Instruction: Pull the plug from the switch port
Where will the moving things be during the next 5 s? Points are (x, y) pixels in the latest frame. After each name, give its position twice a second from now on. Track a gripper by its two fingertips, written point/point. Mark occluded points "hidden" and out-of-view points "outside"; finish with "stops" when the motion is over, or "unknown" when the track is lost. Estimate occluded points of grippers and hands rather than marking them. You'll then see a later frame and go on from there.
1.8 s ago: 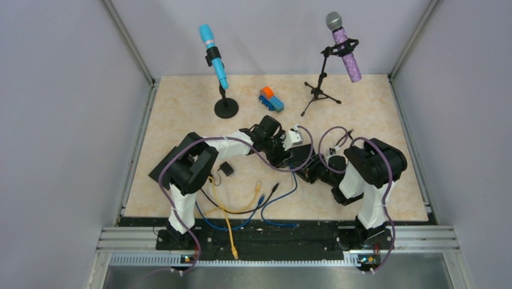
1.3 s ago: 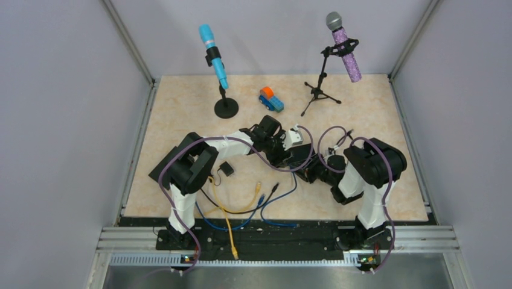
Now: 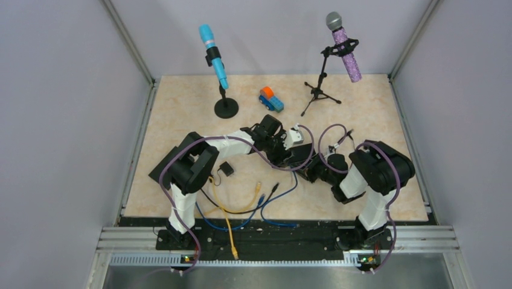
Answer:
blue ethernet cable: (279, 200) (279, 200) (279, 200) (279, 200) (279, 200) (279, 200) (280, 200) (280, 200) (282, 200) (300, 187) (343, 171)
robot's left gripper: (281, 153)/(286, 166) (281, 153)/(286, 166) (281, 153)/(286, 166) (281, 153)/(285, 166) (281, 153)/(285, 166) (281, 152)/(285, 166) (281, 153)/(286, 165) (281, 153)/(286, 165) (281, 153)/(287, 165) (281, 149)/(288, 166) (269, 148)/(281, 163)
robot's right gripper: (291, 165)/(292, 166) (290, 163)/(292, 167) (290, 162)/(291, 166) (291, 162)/(291, 166) (291, 163)/(292, 165) (291, 162)/(292, 165) (292, 163)/(292, 164) (292, 164)/(292, 165) (295, 172)/(296, 173) (331, 140)/(332, 140) (390, 127)/(392, 128)

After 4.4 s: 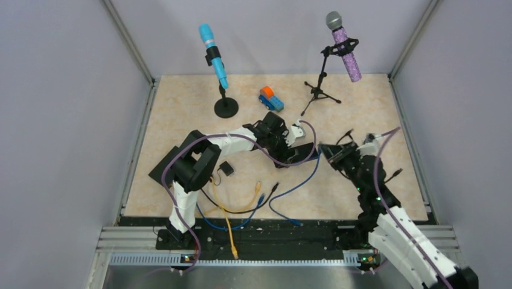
small black network switch: (299, 154) (299, 154) (299, 154) (299, 154) (299, 154) (299, 154) (299, 154) (299, 154) (300, 154) (308, 147) (320, 141)
blue ethernet cable: (294, 189) (341, 172) (357, 165) (362, 172) (353, 169) (349, 166) stops
robot's left gripper: (281, 150)/(288, 166) (271, 150)/(282, 165) (257, 125)/(274, 137) (244, 125)/(262, 136) (240, 130)/(259, 141) (236, 134)/(255, 144) (225, 138)/(246, 145) (210, 136)/(233, 140) (192, 142)/(217, 141) (189, 144)/(214, 142) (187, 145)/(212, 143)
robot's right gripper: (321, 145)/(321, 146) (379, 130)/(381, 131) (398, 112)/(400, 113) (388, 122)/(390, 122) (362, 129)/(364, 129) (360, 126)/(363, 127) (356, 115)/(369, 121) (285, 156)/(302, 154) (280, 159)/(298, 153) (291, 151)/(309, 145) (307, 143)/(325, 137)

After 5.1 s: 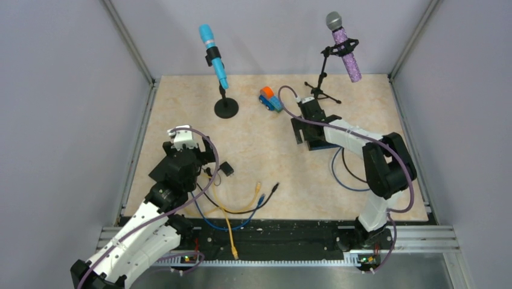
large black network switch: (171, 167) (171, 167) (171, 167) (172, 166) (174, 165) (182, 158) (187, 156) (188, 155) (197, 152) (205, 150) (206, 149)
black power adapter: (226, 168) (226, 168) (226, 168) (226, 168) (226, 168) (229, 167) (232, 166) (233, 166) (241, 163) (249, 161) (250, 161)
blue ethernet cable: (218, 212) (218, 212) (218, 212) (219, 212) (219, 212) (223, 207) (226, 207) (226, 207) (233, 206) (239, 206) (239, 206)
yellow ethernet cable: (225, 194) (225, 194) (225, 194) (225, 194) (225, 193) (228, 191) (230, 189) (231, 189) (239, 187) (247, 186) (247, 186)
yellow ethernet cable: (210, 216) (210, 216) (210, 216) (210, 216) (210, 216) (211, 214) (213, 214) (213, 214) (219, 214) (225, 213) (226, 213)
black ethernet cable: (231, 201) (231, 201) (231, 201) (231, 201) (232, 201) (236, 199) (239, 198) (240, 198) (248, 198) (255, 197) (255, 197)
robot's left gripper: (183, 146)/(208, 142) (151, 165)/(168, 147) (142, 178)/(153, 156) (148, 188)/(158, 167) (159, 183)/(169, 165) (170, 172)/(181, 159) (174, 171)/(184, 159) (176, 170)/(185, 159) (187, 167)/(195, 158) (190, 166)/(202, 157) (184, 165)/(197, 154)
robot's right gripper: (301, 139)/(318, 134) (238, 147)/(252, 139) (219, 155)/(232, 145) (212, 156)/(225, 146) (212, 157)/(225, 148) (204, 155)/(217, 146) (200, 151)/(212, 142) (195, 152)/(206, 143) (217, 156)/(227, 149) (226, 153)/(240, 145) (208, 138)/(222, 130)

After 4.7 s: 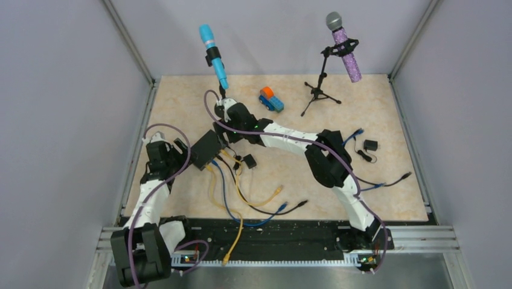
large black network switch: (206, 149) (206, 149) (209, 149) (225, 154) (241, 159) (247, 160) stops
black power adapter: (250, 161) (250, 161) (251, 161) (258, 163) (270, 170) (274, 172) (275, 172) (281, 175) (294, 184) (299, 192) (299, 192)
blue ethernet cable: (239, 206) (239, 206) (239, 206) (247, 212) (250, 218) stops
yellow ethernet cable: (247, 186) (247, 186) (246, 188) (252, 201) (255, 208) stops
yellow ethernet cable: (226, 213) (226, 213) (226, 212) (228, 219) (232, 225) stops
black ethernet cable: (255, 197) (255, 197) (254, 198) (254, 208) (257, 215) stops
robot's left gripper: (183, 164)/(196, 154) (187, 165)/(199, 154) (195, 162)/(202, 155) (209, 161)/(216, 156) (228, 165)/(235, 160) (219, 160)/(230, 154) (208, 158)/(220, 153) (207, 160)/(220, 154) (209, 162)/(222, 156) (213, 154)/(226, 152) (231, 135)/(247, 148)
robot's right gripper: (218, 142)/(232, 134) (207, 143)/(220, 134) (214, 149)/(224, 142) (233, 154)/(244, 149) (255, 164)/(267, 160) (259, 158)/(271, 154) (265, 171)/(277, 165) (274, 173)/(286, 167) (290, 189)/(304, 184) (274, 170)/(291, 166) (269, 174)/(283, 177)

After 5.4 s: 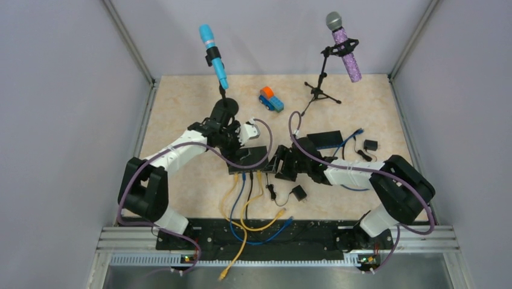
robot's left gripper: (233, 144)/(241, 163) (235, 152)/(241, 170) stops
robot's right gripper: (264, 170)/(275, 175) (264, 171)/(273, 178) (261, 172)/(270, 179) (258, 169)/(266, 177) (257, 169)/(264, 176) (260, 162)/(267, 168) stops

